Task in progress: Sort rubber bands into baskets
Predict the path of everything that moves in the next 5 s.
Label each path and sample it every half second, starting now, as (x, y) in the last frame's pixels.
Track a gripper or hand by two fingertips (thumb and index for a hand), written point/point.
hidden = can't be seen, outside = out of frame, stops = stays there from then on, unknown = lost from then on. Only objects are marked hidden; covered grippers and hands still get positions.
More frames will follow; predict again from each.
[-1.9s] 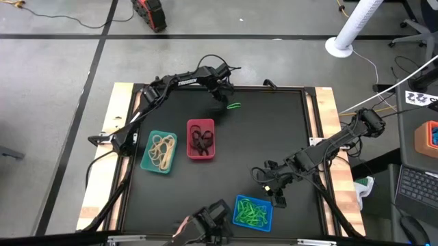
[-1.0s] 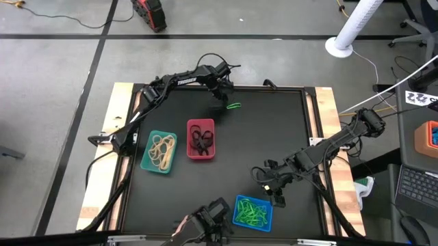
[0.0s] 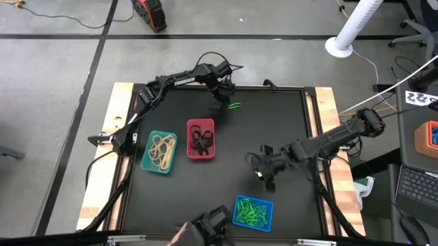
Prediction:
thick green rubber band: (234, 106) (234, 106) (234, 106) (234, 106) (234, 106) (234, 106) hidden hidden hidden hidden (250, 206)
left gripper: (227, 105)/(229, 104) (213, 103)/(215, 102) (209, 104)/(212, 103) (212, 111)/(215, 110) (215, 118)/(218, 116) (215, 118)/(218, 116) (214, 127)/(217, 126) (213, 139)/(215, 137) (212, 151)/(214, 149) (216, 176)/(218, 175) (216, 191)/(218, 189)
right gripper: (258, 176)/(254, 166) (244, 133)/(243, 123) (234, 114)/(234, 104) (232, 113)/(232, 104) (229, 111)/(230, 104) (230, 109)/(230, 106) (237, 127)/(236, 125) (245, 150)/(244, 148) (254, 174)/(252, 172) (258, 208)/(257, 206) (255, 212)/(250, 204)
hand on the left: (194, 236)/(187, 223) (168, 245)/(163, 239) outside outside outside outside outside outside outside outside outside

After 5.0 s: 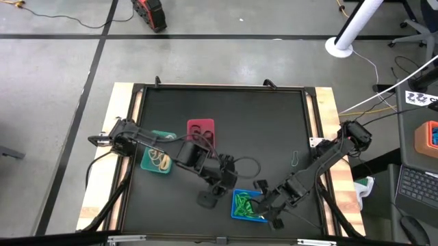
thin pale green rubber band: (295, 159) (295, 159) hidden hidden hidden hidden hidden hidden (272, 176) (264, 186) (256, 197)
left gripper: (216, 191)/(218, 189) (217, 195)/(219, 194) (225, 198)/(228, 196) (234, 200)/(237, 198) (237, 202)/(241, 198) (235, 204)/(242, 196) (228, 201)/(235, 192) (217, 196)/(224, 187) (207, 191)/(213, 182) (189, 179)/(195, 168) (172, 166)/(177, 153)
right gripper: (255, 212)/(250, 204) (266, 207)/(261, 197) (277, 190)/(272, 182) (288, 173)/(284, 166) (292, 166)/(289, 160) (293, 165)/(291, 161) (288, 168)/(287, 165) (280, 174)/(279, 171) (272, 179)/(271, 177) (264, 189)/(263, 187) (256, 199)/(255, 197)

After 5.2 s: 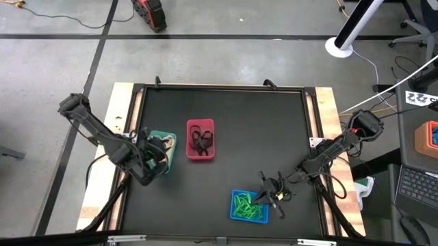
left gripper: (165, 161)/(170, 147) (165, 157)/(170, 144) (165, 154)/(170, 141) (160, 146)/(163, 136) (156, 139)/(157, 132) (163, 141)/(164, 134) (170, 143)/(170, 136) stops
right gripper: (253, 203)/(252, 201) (254, 206)/(252, 201) (256, 209)/(251, 202) (257, 209)/(252, 201) (259, 205)/(254, 196) (263, 182)/(260, 174) (268, 159)/(265, 152) (271, 153)/(269, 146) (274, 147)/(273, 141) (275, 144)/(274, 138) (275, 142)/(274, 136)

